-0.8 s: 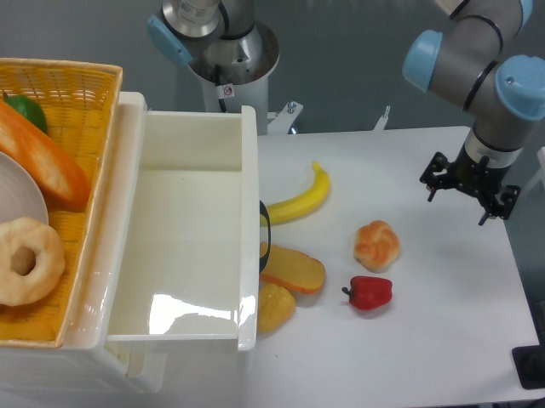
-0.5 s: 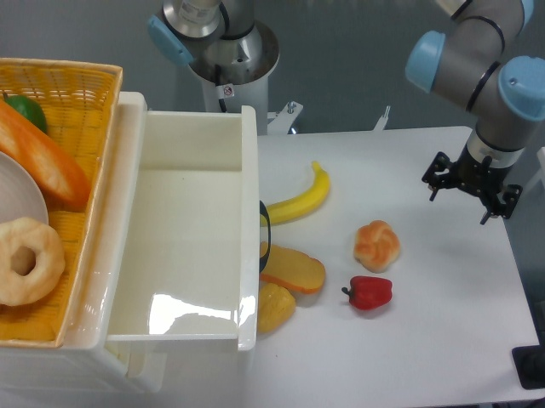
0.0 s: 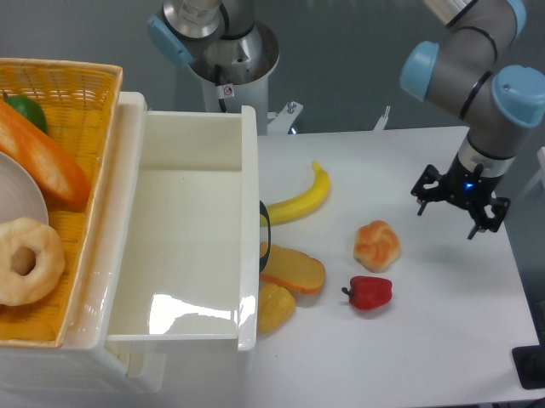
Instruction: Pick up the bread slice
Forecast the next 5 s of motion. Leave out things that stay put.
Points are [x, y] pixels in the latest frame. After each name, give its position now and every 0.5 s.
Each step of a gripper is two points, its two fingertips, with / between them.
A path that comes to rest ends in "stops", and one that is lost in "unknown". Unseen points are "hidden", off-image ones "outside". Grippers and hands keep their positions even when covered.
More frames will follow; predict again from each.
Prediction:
bread slice: [291, 269] [291, 269] [291, 269] [291, 269] [289, 269] [286, 269] [285, 269] [283, 268] [280, 266] [316, 258] [362, 239]
yellow bell pepper: [272, 307] [272, 307] [272, 307] [272, 307] [271, 309] [271, 311] [270, 311] [270, 310] [269, 309] [264, 323] [261, 330]
gripper: [472, 232]/[426, 211] [433, 254]/[388, 229] [386, 276]/[346, 247] [343, 299]/[310, 264] [318, 322]/[289, 284] [314, 312]/[287, 274] [311, 308]/[285, 270] [306, 305]/[284, 270] [303, 282]/[303, 282] [324, 269]/[324, 269] [389, 225]/[389, 225]

